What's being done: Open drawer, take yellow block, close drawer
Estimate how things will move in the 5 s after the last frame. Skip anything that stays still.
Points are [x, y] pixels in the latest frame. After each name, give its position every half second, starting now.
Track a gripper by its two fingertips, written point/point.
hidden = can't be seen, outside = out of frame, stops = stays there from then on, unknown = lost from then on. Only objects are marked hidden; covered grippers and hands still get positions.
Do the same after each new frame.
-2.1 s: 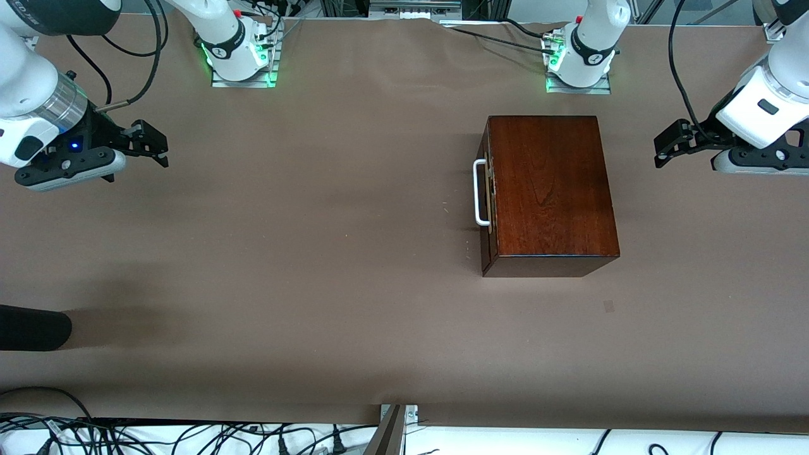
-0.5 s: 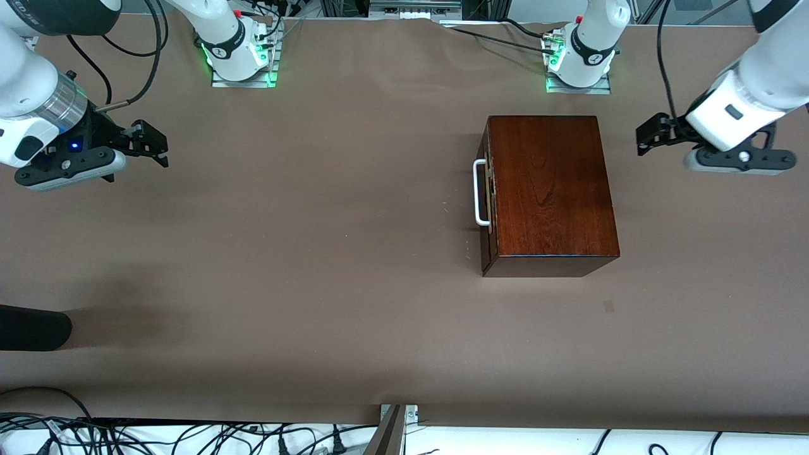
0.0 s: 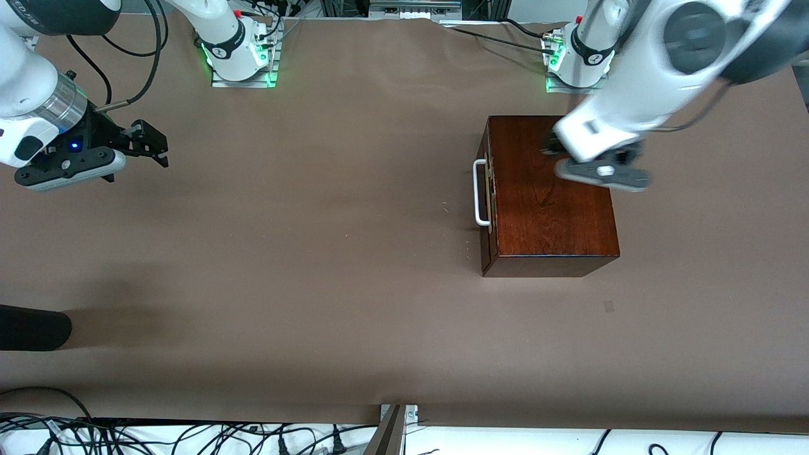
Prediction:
yellow block: hidden hidden hidden hidden hidden hidden hidden [482, 176] [470, 176] stops
wooden drawer with white handle: [536, 195] [536, 195] [536, 195] [536, 195] [536, 195] [535, 195] [527, 195] [512, 195] [500, 195] [493, 195] [493, 195]
robot's left gripper: [550, 156]/[597, 165] [451, 165]/[493, 171] [444, 172]/[482, 179] [443, 173]/[479, 179] [446, 176]/[479, 180] [446, 181]/[479, 184] [435, 185]/[468, 186] [418, 189]/[451, 188] [400, 187]/[434, 187] [404, 178]/[441, 183] [469, 171]/[514, 177]

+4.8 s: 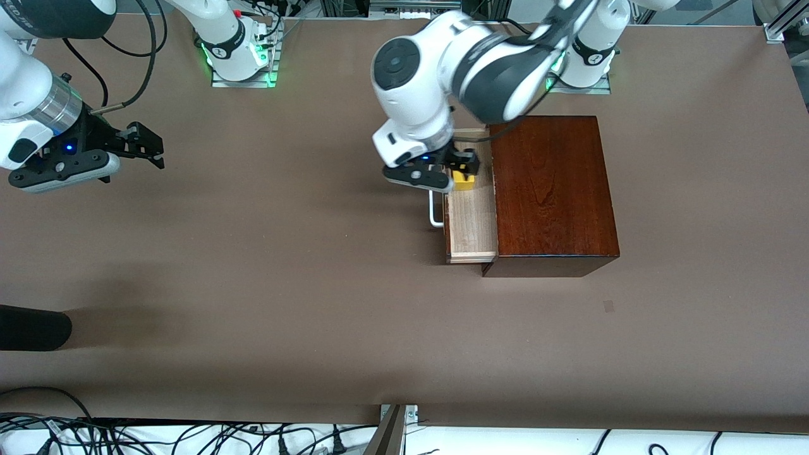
yellow block: [464, 176] [464, 176] [464, 176] [464, 176] [464, 176] [464, 176] [464, 176] [462, 174] [458, 172] [455, 170] [394, 193]
robot's left gripper: [427, 168]/[466, 175] [543, 176]/[594, 185] [633, 186]/[687, 194] [665, 182]/[717, 186] [658, 178]/[710, 181] [656, 177]/[707, 181] stops
robot's right gripper: [110, 178]/[160, 166] [137, 178]/[184, 162] [223, 183]/[261, 157] [347, 155]/[372, 120] [437, 153]/[450, 118] [462, 171]/[464, 139] [463, 186]/[460, 155] [462, 194]/[459, 165] [461, 193]/[459, 175] [461, 181]/[461, 162] [379, 208]/[393, 187]

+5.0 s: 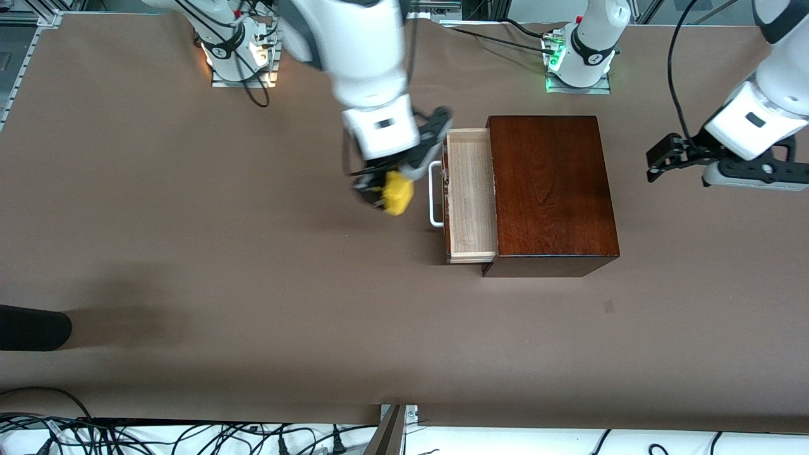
yellow block: [396, 192] [276, 231] [199, 238] [209, 238] [222, 238] [234, 238] stops
wooden drawer with white handle: [493, 195] [493, 195] [493, 195] [493, 195] [493, 195] [493, 195] [507, 195] [530, 195] stops
robot's left gripper: [650, 176]/[702, 181] [567, 176]/[612, 195] [479, 156]/[512, 185] [422, 169]/[438, 206] [411, 174]/[414, 210] [417, 171]/[412, 206] [436, 168]/[432, 203] [468, 178]/[467, 214] [473, 177]/[472, 213] [493, 148]/[511, 187] [597, 180]/[637, 213]
robot's right gripper: [381, 207]/[394, 186] [256, 242]/[279, 224] [182, 240]/[207, 229] [190, 236]/[212, 230] [218, 236]/[237, 231] [224, 238]/[243, 234] [217, 241]/[247, 236] [191, 235]/[228, 227] [159, 197]/[201, 186] [144, 189]/[188, 176] [136, 187]/[181, 173]

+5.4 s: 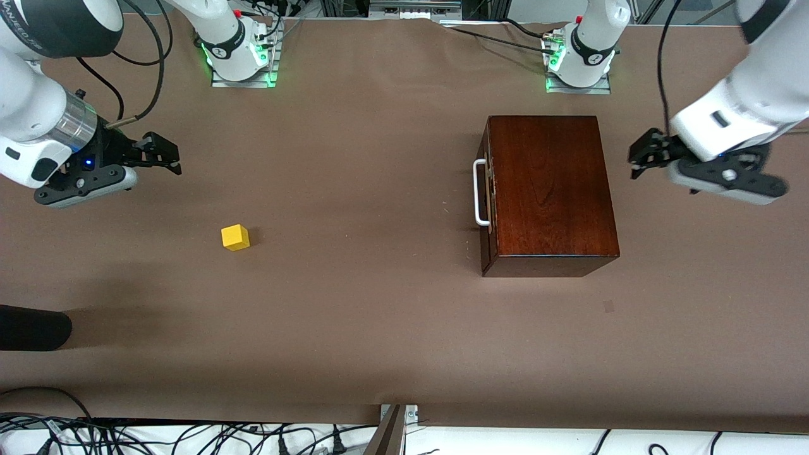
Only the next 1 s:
robot's left gripper: [633, 175]/[688, 190] [673, 165]/[727, 170] [672, 166]/[726, 170]
robot's right gripper: [132, 186]/[178, 171] [128, 182]/[174, 167] [110, 182]/[159, 169]

